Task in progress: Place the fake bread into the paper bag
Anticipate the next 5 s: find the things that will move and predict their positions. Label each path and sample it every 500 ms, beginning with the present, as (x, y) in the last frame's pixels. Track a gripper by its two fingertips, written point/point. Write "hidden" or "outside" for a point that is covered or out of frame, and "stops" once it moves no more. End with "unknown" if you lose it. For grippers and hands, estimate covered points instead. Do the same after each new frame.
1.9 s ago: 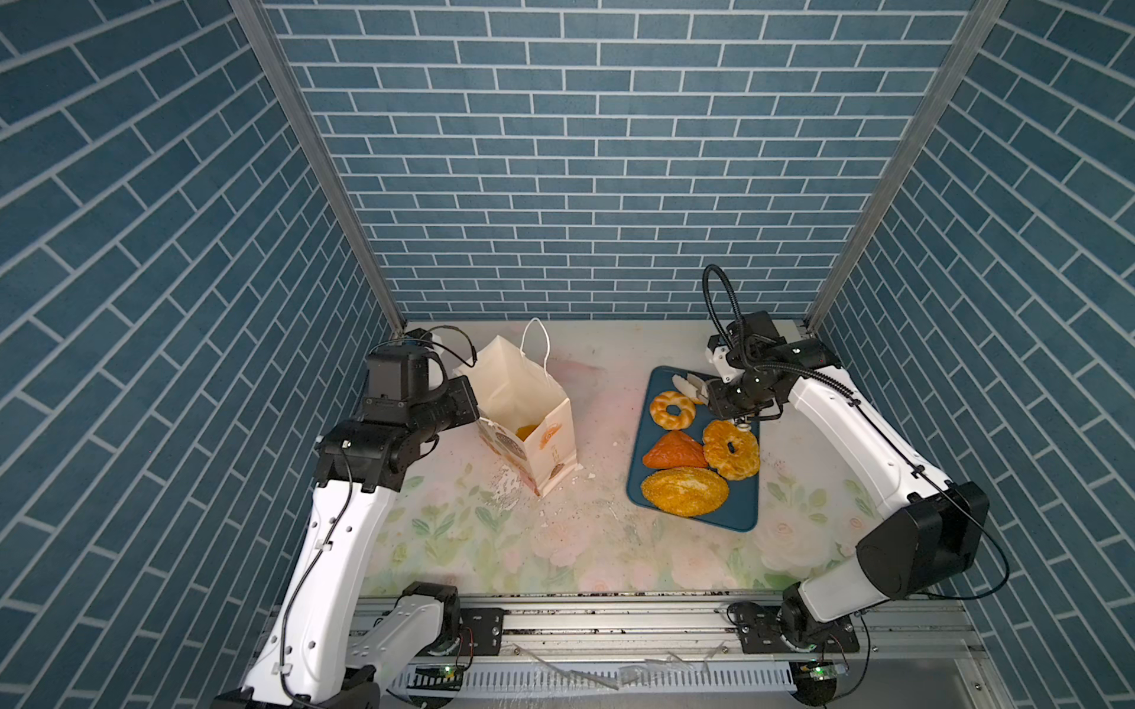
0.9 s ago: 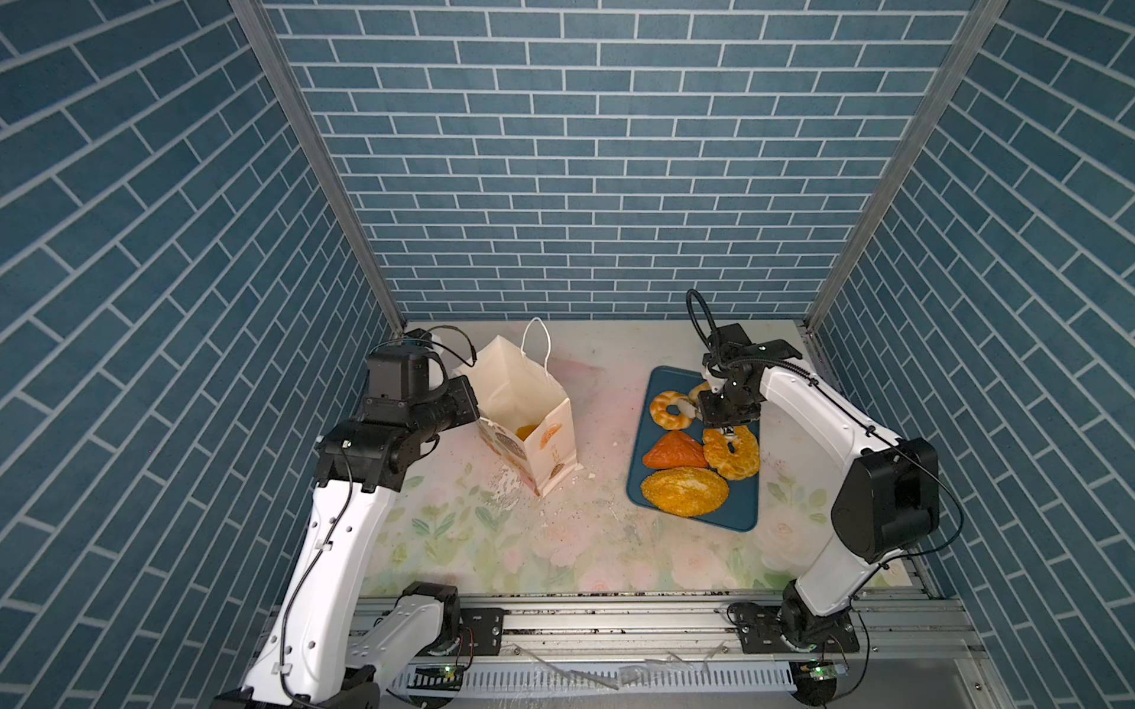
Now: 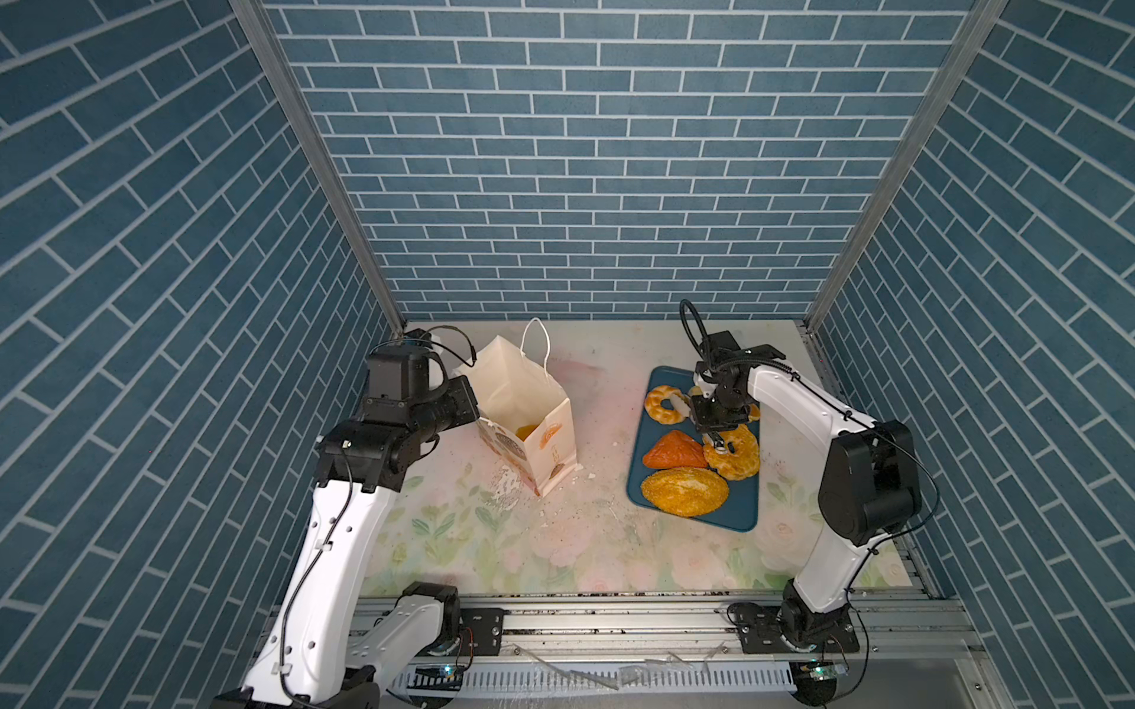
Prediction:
small twisted ring bread: (667, 404) (669, 399) (671, 389) (674, 345) (660, 284) (596, 264) (534, 298) (504, 344) (504, 371) (508, 405) (518, 424)
white-tipped tongs: (701, 424) (704, 417) (706, 409) (712, 373) (703, 319) (654, 298) (598, 321) (575, 353) (566, 365) (567, 364) (597, 349)
robot's left gripper: (470, 391)/(472, 391) (470, 391)/(472, 391) (470, 391)/(472, 391) (462, 394)/(479, 388) (438, 392)/(469, 383) (438, 393)/(470, 383) (446, 393)/(475, 384) (460, 392)/(470, 389) (466, 390)/(470, 390) stops
robot's right gripper: (697, 431)/(709, 430) (703, 427)/(713, 426) (707, 423)/(717, 422) (714, 401)/(724, 399) (710, 338)/(721, 335) (662, 320)/(672, 314) (615, 342)/(624, 333) (590, 373)/(597, 362) (583, 389)/(588, 377) (581, 391)/(589, 372) (596, 361)/(608, 342)

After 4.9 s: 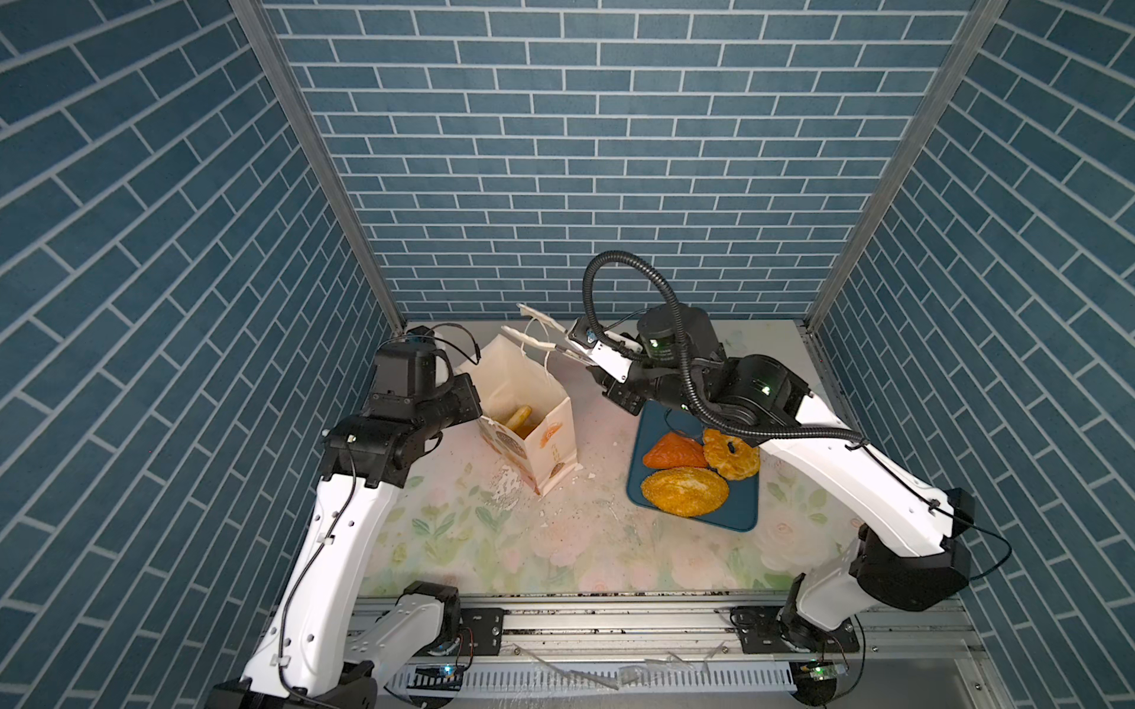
small round bun: hidden hidden (743, 408) (743, 408) (743, 408) (743, 408) (744, 407) (746, 405) (747, 403) (743, 394) (734, 380)
white-tipped tongs: (571, 349) (669, 350) (730, 362) (736, 389) (742, 411) (749, 413) (755, 415) (760, 417) (764, 417) (762, 410) (758, 401)
robot's right gripper: (589, 368)/(599, 349) (653, 339)/(668, 326) (744, 390)/(762, 387) (742, 419)/(760, 417) (743, 425)/(762, 423) (752, 430)/(763, 428) (758, 431)/(769, 429) (761, 431)/(773, 429) (766, 431)/(778, 429) (763, 423)/(775, 421) (757, 411)/(769, 409)

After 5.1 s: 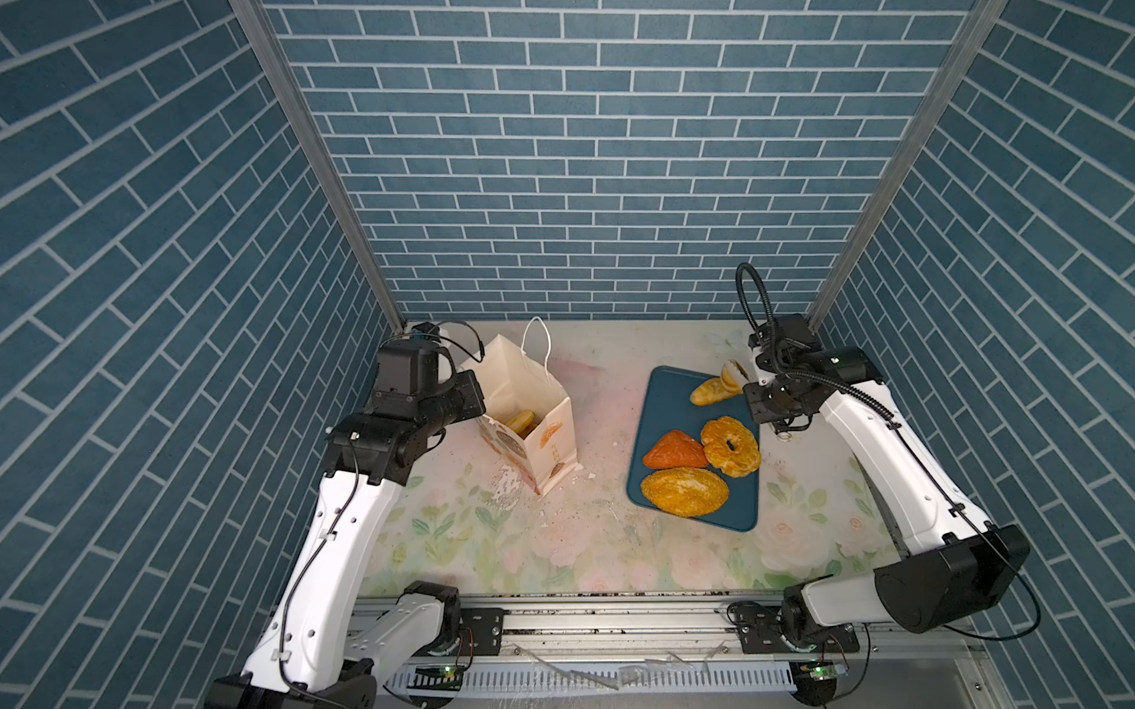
small round bun: (732, 378) (697, 341) (650, 282) (565, 262) (517, 304) (515, 351) (513, 398) (515, 406) stops
white-tipped tongs: (757, 399) (734, 370) (696, 319) (630, 299) (586, 331) (579, 370) (572, 409) (571, 412) (570, 404) (571, 395) (577, 382)
robot's left gripper: (475, 385)/(478, 384) (474, 385)/(477, 384) (459, 390)/(484, 383) (448, 396)/(476, 388) (460, 393)/(469, 391) stops
robot's right gripper: (756, 409)/(768, 406) (732, 385)/(743, 381) (704, 340)/(715, 334) (642, 316)/(650, 308) (594, 356)/(600, 345) (587, 411)/(592, 401) (586, 428)/(591, 418) (582, 426)/(588, 416) (584, 422)/(592, 408) (583, 416)/(593, 398) (591, 406)/(604, 384)

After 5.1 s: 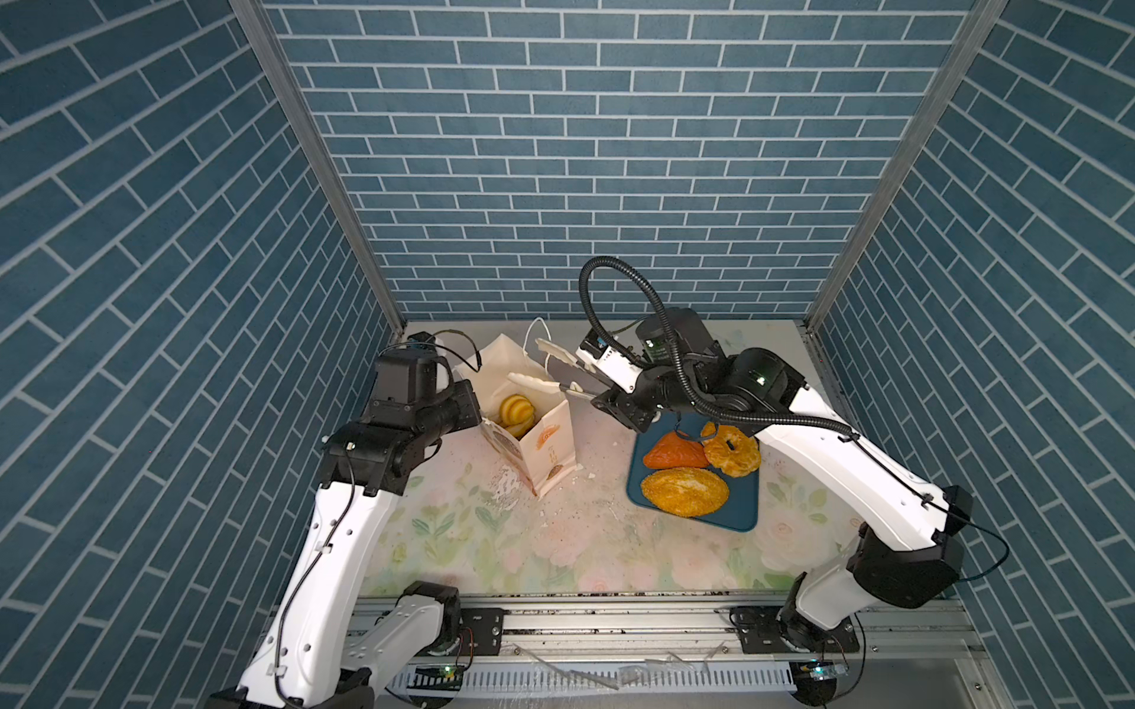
small oblong bread roll: hidden (716, 390) (716, 390) (716, 390) (716, 390) (713, 389) (711, 386) (709, 385) (686, 357) (663, 329) (631, 308)
white-tipped tongs: (578, 379) (661, 347) (729, 374) (747, 397) (745, 397) (730, 397) (729, 397) (732, 395) (719, 374) (706, 352) (684, 334)
robot's right gripper: (595, 402)/(608, 380) (666, 364)/(686, 347) (730, 382)/(753, 377) (744, 406)/(766, 407) (741, 402)/(762, 407) (728, 405)/(747, 412) (727, 407)/(738, 411) (730, 406)/(740, 410) (729, 407)/(739, 410) (721, 378)/(730, 378) (691, 348)/(700, 345)

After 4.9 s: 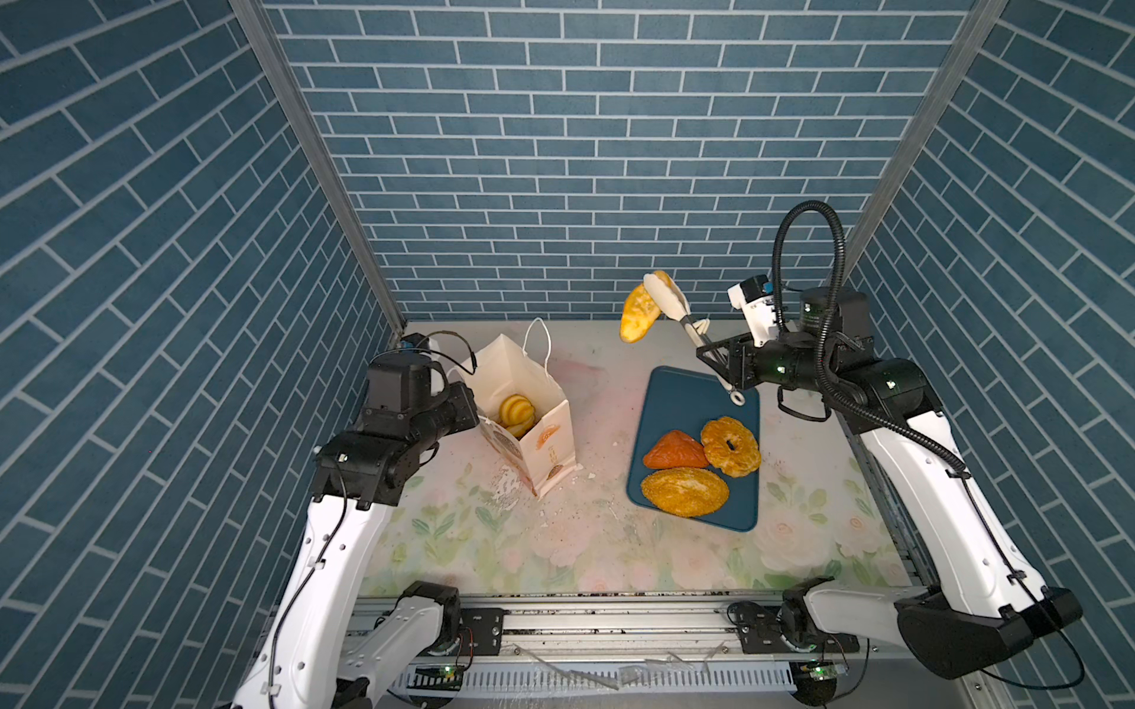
small oblong bread roll: (644, 307) (582, 314) (556, 344) (539, 379) (523, 415) stops
white-tipped tongs: (695, 335) (639, 332) (612, 345) (592, 362) (572, 379) (591, 365) (625, 337) (673, 357) (715, 411) (732, 438) (731, 448)
robot's right gripper: (699, 352)/(707, 349) (649, 348)/(657, 342) (606, 371)/(612, 362) (584, 394)/(590, 384) (582, 399)/(591, 382) (581, 398)/(591, 379) (608, 370)/(621, 351) (706, 372)/(725, 361) (735, 424)/(757, 418) (740, 462)/(763, 458) (736, 462)/(759, 458)

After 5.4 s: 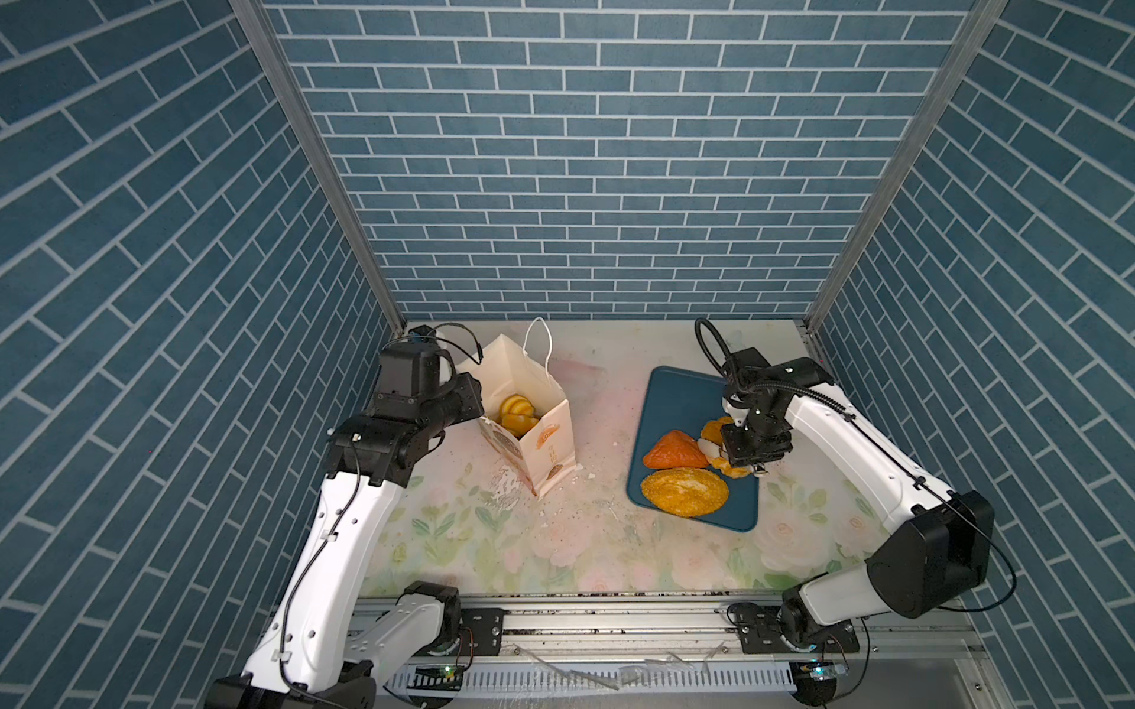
large ring bread: (727, 447) (724, 432) (719, 401) (682, 345) (603, 295) (516, 306) (499, 342) (509, 366) (513, 388) (511, 413) (511, 413)
white-tipped tongs: (731, 456) (734, 443) (736, 419) (710, 372) (648, 329) (578, 337) (560, 366) (559, 386) (557, 386) (572, 368) (667, 330)
robot's right gripper: (733, 464)/(752, 461) (737, 452)/(750, 450) (740, 431)/(753, 429) (733, 393)/(746, 391) (647, 336)/(657, 329) (597, 352)/(603, 342) (579, 384)/(585, 374) (580, 397)/(586, 388) (571, 406)/(582, 389) (581, 388)/(594, 370) (687, 357)/(707, 343)

